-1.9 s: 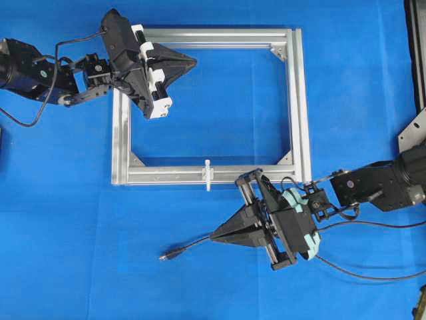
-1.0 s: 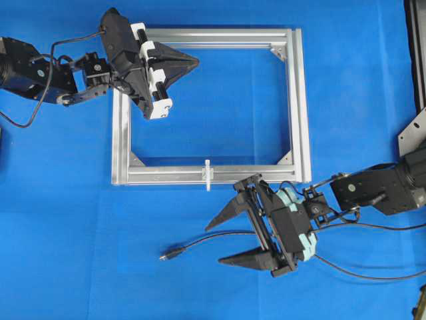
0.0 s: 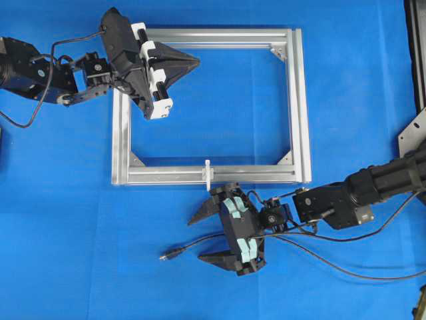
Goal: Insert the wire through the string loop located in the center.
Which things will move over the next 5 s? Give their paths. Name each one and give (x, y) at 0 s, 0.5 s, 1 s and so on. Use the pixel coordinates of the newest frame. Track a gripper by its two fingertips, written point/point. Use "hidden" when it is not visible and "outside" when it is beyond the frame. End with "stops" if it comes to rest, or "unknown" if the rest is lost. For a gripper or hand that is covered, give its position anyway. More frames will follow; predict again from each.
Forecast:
black wire with USB plug: (294, 244) (294, 244) (293, 244) (293, 242) (294, 240) (294, 239) (294, 239) (295, 239) (304, 233) (322, 220) (328, 206)
robot's right gripper: (198, 263)/(188, 224) (193, 254)/(189, 234) (189, 245)/(189, 244) (190, 245)/(190, 244) (195, 243)/(194, 241) (195, 243)/(195, 241) (195, 243)/(195, 242) (196, 242)/(196, 241) (202, 241)/(202, 240) (241, 226)/(241, 224) (263, 216)/(262, 215)

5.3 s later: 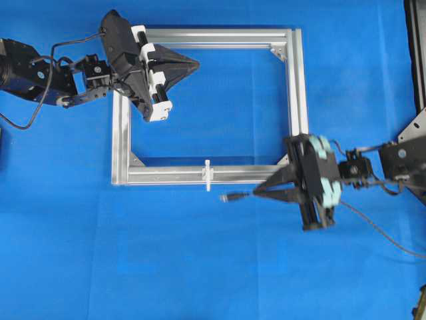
black wire with USB plug: (329, 197) (326, 180) (326, 180) (326, 180) (326, 180) (318, 185) (309, 189) (300, 194) stops
robot's left gripper: (195, 68)/(196, 71) (195, 69)/(196, 72) (195, 69)/(196, 72) (195, 69)/(196, 72) (195, 69)/(196, 72) (195, 69)/(196, 72) (195, 69)/(196, 72) (195, 69)/(196, 72) (191, 104)/(191, 107) (178, 158)/(178, 161) (176, 163)/(176, 169)
robot's right gripper: (257, 196)/(256, 195) (250, 167)/(250, 166) (250, 167)/(250, 166) (250, 167)/(250, 166) (250, 167)/(250, 166) (247, 168)/(247, 167) (218, 174)/(218, 173) (205, 175)/(205, 174) stops

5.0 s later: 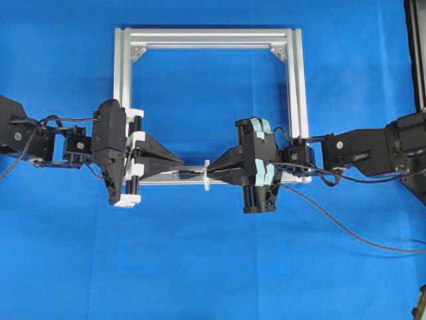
robot's left gripper: (176, 164)/(176, 169) (181, 145)/(179, 190) (184, 151)/(183, 193) (184, 151)/(183, 193) (184, 151)/(183, 193) (184, 151)/(183, 193) (184, 151)/(183, 193) (182, 160)/(181, 186) (182, 172)/(182, 177) stops
robot's right gripper: (205, 174)/(205, 173) (205, 174)/(205, 173) (205, 174)/(205, 173) (205, 174)/(205, 172) (206, 174)/(206, 173) (206, 174)/(206, 173) (206, 174)/(206, 173) (206, 174)/(206, 173) (206, 173)/(206, 172) (207, 181)/(207, 165) (213, 195)/(213, 151)

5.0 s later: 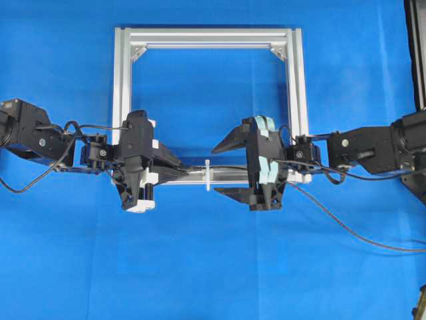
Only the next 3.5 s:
black wire with USB plug: (300, 190) (274, 205) (261, 212) (255, 214) stops
robot's left gripper: (182, 171)/(182, 177) (132, 166)/(132, 172) (93, 166)/(93, 171) (90, 167)/(89, 173) (92, 148)/(87, 190) (93, 147)/(88, 189) (88, 144)/(81, 187) (88, 144)/(81, 187)
robot's right gripper: (213, 194)/(213, 151) (215, 194)/(215, 151) (215, 194)/(215, 151) (215, 194)/(214, 151) (214, 195)/(214, 151) (215, 192)/(215, 146) (220, 189)/(219, 141) (220, 189)/(219, 141)

